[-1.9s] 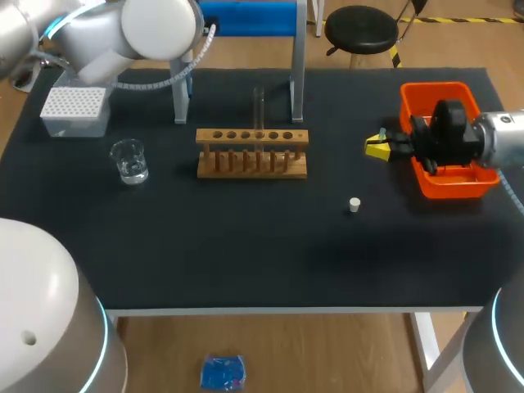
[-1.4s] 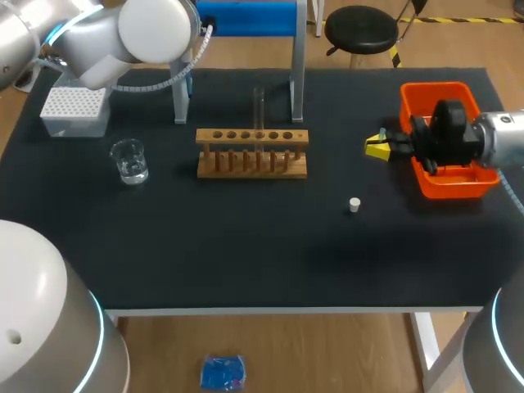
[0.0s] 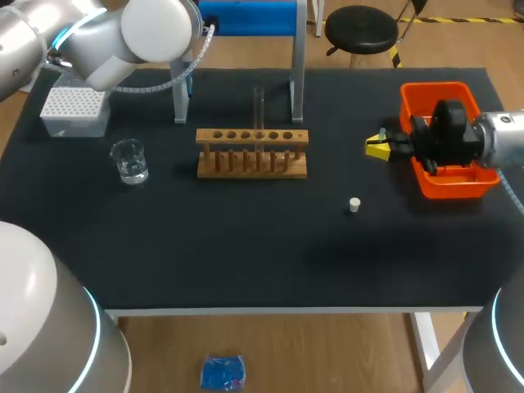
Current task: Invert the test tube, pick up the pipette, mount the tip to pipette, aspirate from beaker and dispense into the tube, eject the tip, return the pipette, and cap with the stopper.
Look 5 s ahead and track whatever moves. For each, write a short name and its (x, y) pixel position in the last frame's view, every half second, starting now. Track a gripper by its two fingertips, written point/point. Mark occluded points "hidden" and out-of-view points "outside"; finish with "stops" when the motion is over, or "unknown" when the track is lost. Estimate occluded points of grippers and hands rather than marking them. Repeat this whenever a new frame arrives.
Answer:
white and blue pipette: (186, 38) (186, 38) (187, 37) (187, 33) (187, 27) (186, 19) (186, 13) (192, 20) (217, 44) (212, 53) (226, 45)
robot's left gripper: (170, 19)/(208, 20) (172, 20)/(204, 21) (180, 21)/(198, 21) (184, 23)/(194, 23) (181, 15)/(192, 15) outside outside outside (225, 20)/(235, 27) (215, 28)/(223, 36) (218, 28)/(224, 36)

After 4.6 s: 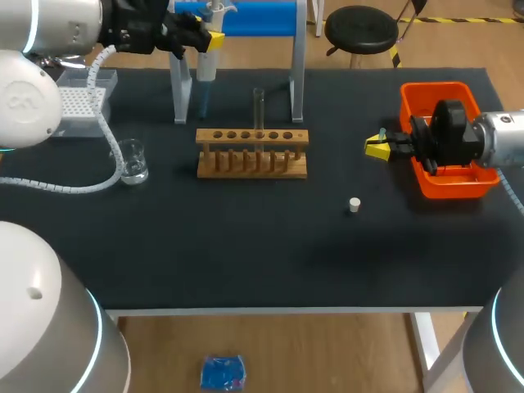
white and blue pipette: (210, 54) (230, 43) (252, 45) (275, 49) (281, 60) (282, 65) stops
translucent blue pipette tip: (381, 143) (381, 143) (381, 143) (381, 143) (381, 143) (381, 143) (381, 144) (360, 146) (326, 144) (302, 142) (287, 141)
robot's left gripper: (215, 29)/(222, 36) (229, 21)/(236, 30) (275, 7)/(278, 18) (286, 24)/(288, 35) (291, 32)/(293, 42) (293, 40)/(294, 49) stops
robot's right gripper: (364, 148)/(363, 146) (364, 148)/(363, 146) (364, 148)/(363, 146) (364, 148)/(363, 146) (364, 148)/(363, 146) (364, 148)/(363, 146) (364, 148)/(363, 146) (345, 152)/(344, 150) (310, 148)/(310, 145) (287, 145)/(286, 143) (272, 143)/(271, 140)

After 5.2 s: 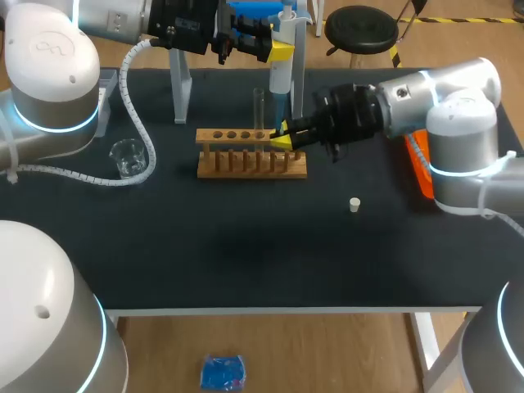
robot's right gripper: (267, 142)/(267, 139) (264, 144)/(263, 141) (263, 145)/(262, 142) (265, 147)/(264, 144) (263, 148)/(262, 145) (264, 148)/(264, 145) (262, 146)/(262, 143) (260, 141)/(260, 139) (261, 139)/(261, 137) (260, 135)/(260, 133) (262, 131)/(262, 128)

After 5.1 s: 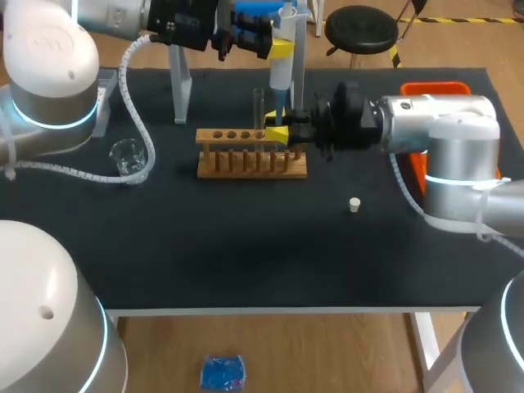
white and blue pipette: (282, 62) (282, 65) (282, 65) (278, 64) (249, 60) (180, 63) (132, 65) (118, 69) (113, 71) stops
translucent blue pipette tip: (278, 133) (277, 137) (277, 137) (273, 136) (245, 133) (187, 133) (145, 135) (134, 139) (130, 140) stops
robot's left gripper: (292, 37)/(294, 46) (292, 39)/(294, 49) (292, 39)/(294, 49) (292, 39)/(294, 49) (258, 33)/(259, 43) (185, 42)/(184, 51) (133, 45)/(132, 54) (124, 50)/(123, 59) (118, 52)/(117, 61) stops
robot's right gripper: (263, 130)/(261, 121) (277, 157)/(271, 123) (292, 171)/(285, 137) stops

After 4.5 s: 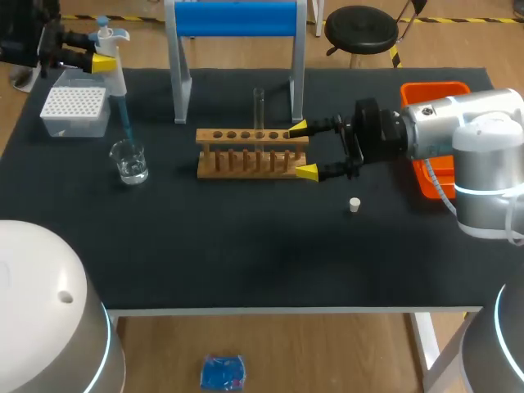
robot's right gripper: (293, 171)/(286, 137) (292, 171)/(285, 137) (250, 182)/(248, 149) (213, 185)/(219, 153) (191, 189)/(200, 157) (175, 188)/(186, 157) (166, 186)/(177, 156) (161, 184)/(175, 154) stops

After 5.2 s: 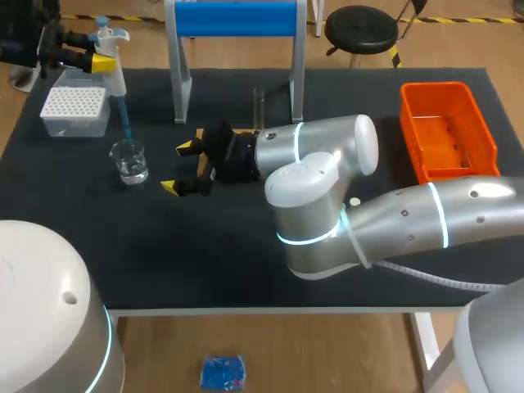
white and blue pipette: (113, 71) (113, 71) (113, 74) (110, 80) (107, 84) (107, 88) (111, 95) stops
translucent blue pipette tip: (129, 139) (129, 139) (130, 142) (129, 145) (128, 147) (128, 150) (130, 155) stops
robot's left gripper: (118, 52)/(116, 61) (118, 52)/(116, 61) (118, 54)/(117, 63) (116, 63)/(115, 72) (111, 65)/(110, 74) (111, 69)/(111, 78) (114, 77)/(113, 85) (115, 81)/(115, 89) stops
robot's right gripper: (161, 185)/(174, 154) (161, 185)/(174, 154) (161, 185)/(174, 154) (161, 185)/(174, 154) (161, 185)/(174, 154) (161, 185)/(174, 154) (161, 185)/(174, 154) (161, 185)/(174, 154) (161, 185)/(174, 154) (162, 183)/(175, 152) (162, 170)/(179, 137)

